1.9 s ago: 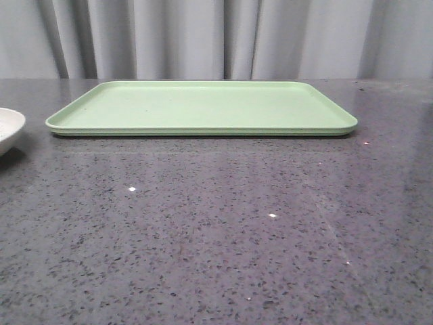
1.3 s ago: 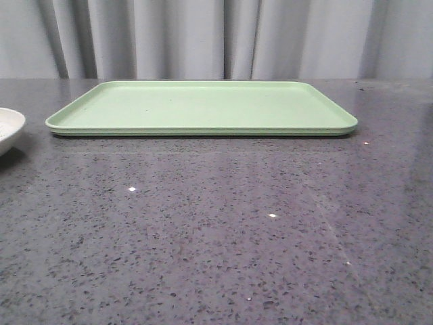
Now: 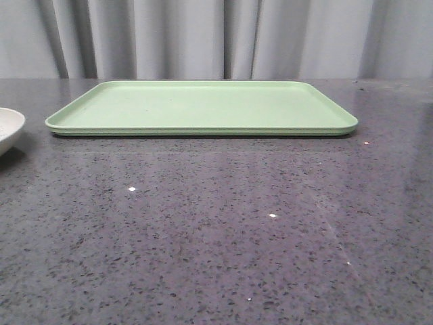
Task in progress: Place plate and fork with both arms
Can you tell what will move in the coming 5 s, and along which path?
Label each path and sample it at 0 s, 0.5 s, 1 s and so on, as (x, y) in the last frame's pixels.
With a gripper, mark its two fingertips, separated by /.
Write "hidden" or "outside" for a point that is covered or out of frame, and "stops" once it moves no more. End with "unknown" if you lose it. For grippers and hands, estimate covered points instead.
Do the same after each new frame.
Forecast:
pale pink plate: (9, 129) (9, 129) (9, 129) (9, 129) (9, 129) (9, 129) (10, 129) (14, 134) (18, 138) (31, 91) (76, 43)
yellow plastic fork: hidden hidden hidden hidden hidden hidden hidden hidden (5, 131) (17, 84) (92, 38)
light blue spoon: hidden hidden hidden hidden hidden hidden hidden hidden hidden (1, 53) (56, 35)

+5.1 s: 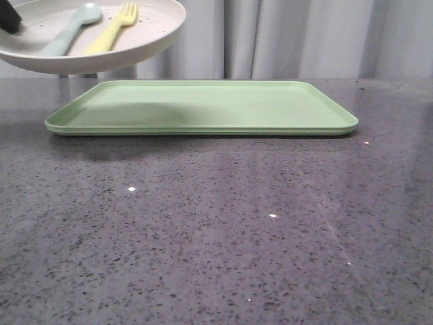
pale pink plate: (88, 35) (166, 49) (170, 82) (170, 90) (170, 97) stops
yellow plastic fork: (112, 30) (185, 47) (186, 81) (186, 88) (186, 95) stops
light blue spoon: (71, 30) (152, 48) (156, 81) (156, 88) (156, 95) stops
robot's left gripper: (11, 26)/(13, 25) (99, 50)/(100, 48) (109, 80)/(111, 79) (104, 91)/(114, 85) (91, 82)/(106, 73) (25, 5)/outside outside outside outside stops
robot's right gripper: outside outside outside outside outside outside outside outside (190, 34)/(228, 38) (181, 84)/(218, 89) (176, 97)/(212, 102)

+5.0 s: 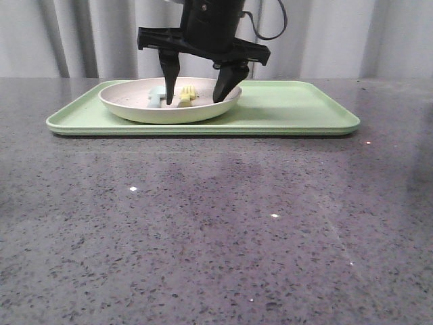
yellow plastic fork: (186, 98) (192, 99) (213, 84) (244, 61) (275, 37) (285, 65) (284, 83) (279, 100) (277, 106) stops
robot's right gripper: (176, 97)/(212, 102) (179, 102)/(209, 105) (192, 105)/(198, 105) (203, 67)/(210, 68) (273, 41)/(279, 41) (287, 74)/(293, 74) (279, 74)/(297, 75) (278, 74)/(296, 75) (284, 22)/(303, 24) outside outside

